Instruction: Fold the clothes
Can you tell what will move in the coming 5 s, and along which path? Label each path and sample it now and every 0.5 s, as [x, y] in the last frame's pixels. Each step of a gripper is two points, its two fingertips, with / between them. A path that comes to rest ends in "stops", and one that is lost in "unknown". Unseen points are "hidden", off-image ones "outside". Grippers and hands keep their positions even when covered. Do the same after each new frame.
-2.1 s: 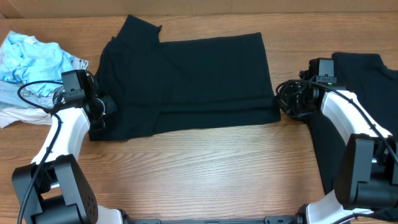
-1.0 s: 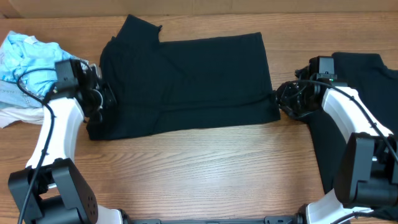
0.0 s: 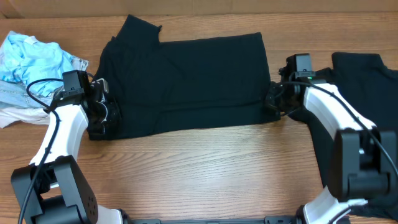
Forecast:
robot's left gripper: [118, 115]/[119, 115] [118, 115]/[119, 115] [112, 120]/[127, 115] [106, 129]/[127, 121] [105, 137]/[128, 127] [103, 140]/[128, 127] [104, 140]/[121, 132] [109, 147]/[124, 140] [101, 134]/[118, 127] [106, 143]/[121, 136] [107, 135]/[115, 131]
robot's right gripper: [264, 103]/[265, 104] [254, 87]/[259, 89] [261, 109]/[274, 116] [265, 116]/[283, 124] [267, 116]/[279, 121] [268, 120]/[277, 124] stops

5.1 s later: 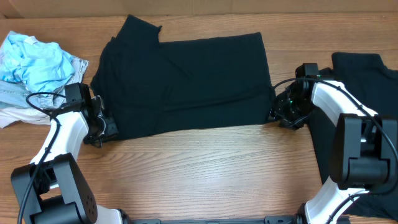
robot's left gripper: [107, 134]/[114, 132] [101, 135]/[114, 130] [104, 136]/[114, 132] [110, 134]/[114, 132] [105, 124]/[108, 122] [103, 134]/[112, 130] [103, 135]/[112, 132] [109, 137]/[109, 137] [110, 115]/[110, 115] [117, 83]/[117, 83] [121, 74]/[133, 66]
robot's right gripper: [266, 120]/[279, 127] [266, 120]/[279, 127] [266, 120]/[279, 127] [267, 121]/[279, 127] [275, 109]/[287, 114] stops

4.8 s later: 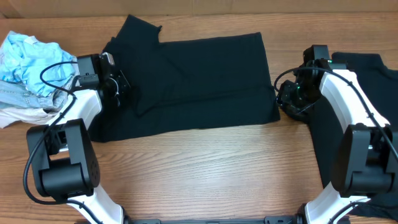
robot's left gripper: [128, 81]/[128, 80] [127, 91]/[136, 88] [131, 112]/[146, 108] [131, 113]/[144, 111] [133, 110]/[142, 108] [131, 111]/[145, 109] [139, 113]/[139, 113] [131, 83]/[141, 80] [119, 99]/[140, 91] [96, 124]/[119, 111] [96, 136]/[117, 126]
robot's right gripper: [274, 106]/[287, 112] [273, 107]/[288, 114] [273, 108]/[288, 114] [273, 107]/[288, 114] [273, 108]/[288, 114] [273, 108]/[288, 114] [273, 108]/[288, 114] [273, 107]/[289, 114] [272, 106]/[289, 113] [265, 109]/[282, 117] [267, 120]/[271, 122]

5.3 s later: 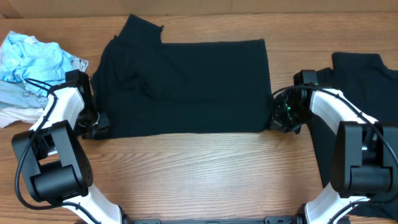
black t-shirt: [178, 86] [184, 95] [185, 97] stops
robot's left gripper: [94, 137]/[103, 133] [77, 159]/[85, 154] [115, 99]/[115, 99] [156, 91]/[156, 91] [149, 79]/[161, 77] [141, 79]/[141, 79] [138, 79]/[143, 78] [118, 58]/[127, 54] [108, 104]/[122, 97] [72, 121]/[87, 110] [78, 133]/[94, 123]
robot's right gripper: [268, 128]/[268, 128] [268, 149]/[277, 155] [276, 114]/[290, 122] [273, 113]/[287, 120] [273, 113]/[287, 120] [272, 113]/[287, 120] [272, 111]/[287, 118] [272, 114]/[288, 122] [273, 137]/[292, 147] [268, 148]/[286, 158] [264, 150]/[281, 160]

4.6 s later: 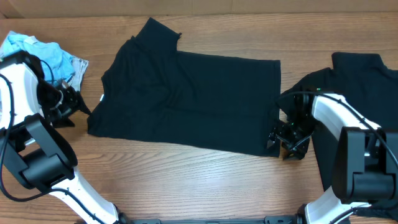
black t-shirt: [186, 97] [186, 97] [181, 102] [175, 107] [170, 109] [175, 115] [180, 119] stops
robot's left gripper: [75, 125]/[90, 113] [80, 134]/[95, 124] [93, 141]/[93, 140] [78, 157]/[78, 157] [78, 158]/[78, 158] [77, 159]/[78, 159] [68, 171]/[93, 156] [86, 86]/[106, 80] [125, 45]/[147, 48] [128, 46]/[149, 48] [131, 43]/[145, 44]
robot's right gripper: [266, 150]/[283, 160] [264, 150]/[281, 159] [266, 140]/[284, 149] [263, 145]/[279, 153] [261, 153]/[271, 159] [272, 167]/[273, 167] [276, 148]/[290, 156] [274, 74]/[291, 82] [264, 80]/[282, 90] [263, 83]/[281, 92] [264, 86]/[281, 95]

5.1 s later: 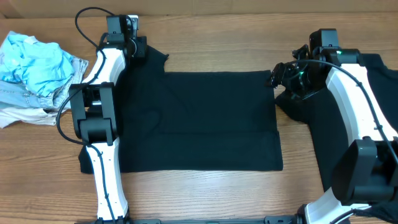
black t-shirt: [180, 119] [180, 119] [180, 119] [179, 119] [179, 120] [181, 126] [182, 133] [183, 137] [184, 139] stops
robot's left gripper: [131, 43]/[145, 43] [140, 48]/[140, 48] [130, 38]/[130, 38] [126, 39]/[126, 39] [125, 45]/[125, 45] [119, 74]/[119, 74] [109, 98]/[109, 98] [112, 133]/[112, 133] [110, 131]/[110, 131] [107, 133]/[108, 133] [107, 133]/[108, 133]
robot's right gripper: [264, 86]/[281, 95] [270, 73]/[286, 79] [267, 70]/[283, 74] [259, 74]/[272, 77] [264, 76]/[265, 76] [271, 80]/[272, 80] [276, 101]/[278, 101] [281, 112]/[283, 113] [285, 119]/[287, 119] [289, 130]/[291, 131] [277, 131]/[290, 135]

